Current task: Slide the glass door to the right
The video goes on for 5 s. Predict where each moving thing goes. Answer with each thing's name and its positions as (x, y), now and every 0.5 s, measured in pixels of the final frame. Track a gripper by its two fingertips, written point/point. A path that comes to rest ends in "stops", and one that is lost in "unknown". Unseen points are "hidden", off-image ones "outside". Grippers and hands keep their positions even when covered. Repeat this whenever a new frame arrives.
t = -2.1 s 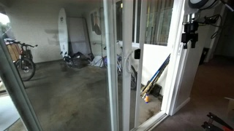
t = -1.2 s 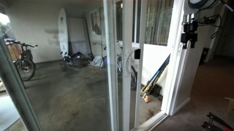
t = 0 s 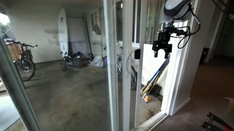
gripper: (166, 59)/(156, 58) (157, 61)/(146, 59) (146, 62)/(135, 58) (140, 55)/(129, 50) (140, 48)/(128, 43) (145, 53)/(134, 49) (146, 55)/(134, 52) (142, 55)/(130, 51) (139, 55)/(128, 51) (140, 56)/(129, 52) (140, 56)/(129, 53)

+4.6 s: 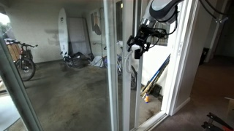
white-framed sliding glass door: (66, 65) (66, 65) (66, 65) (67, 65) (68, 65) (70, 65) (71, 65) (73, 65) (75, 65) (79, 65) (88, 63)
gripper: (140, 56)/(129, 52) (140, 57)/(129, 53) (140, 57)/(129, 54) (141, 56)/(130, 54) (145, 55)/(134, 53) (148, 54)/(137, 52) (150, 55)/(139, 52) (153, 54)/(142, 51) (157, 53)/(147, 50) (163, 51)/(153, 49) (168, 52)/(158, 50)

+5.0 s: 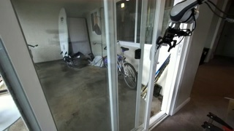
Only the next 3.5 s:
white-framed sliding glass door: (88, 63) (102, 63) (114, 62) (124, 62) (132, 61) (137, 61) stops
gripper: (168, 52)/(158, 50) (173, 51)/(164, 49) (178, 51)/(169, 48) (182, 50)/(173, 47) (186, 49)/(178, 45) (199, 49)/(191, 45) (188, 51)/(180, 47) (184, 56)/(174, 53)

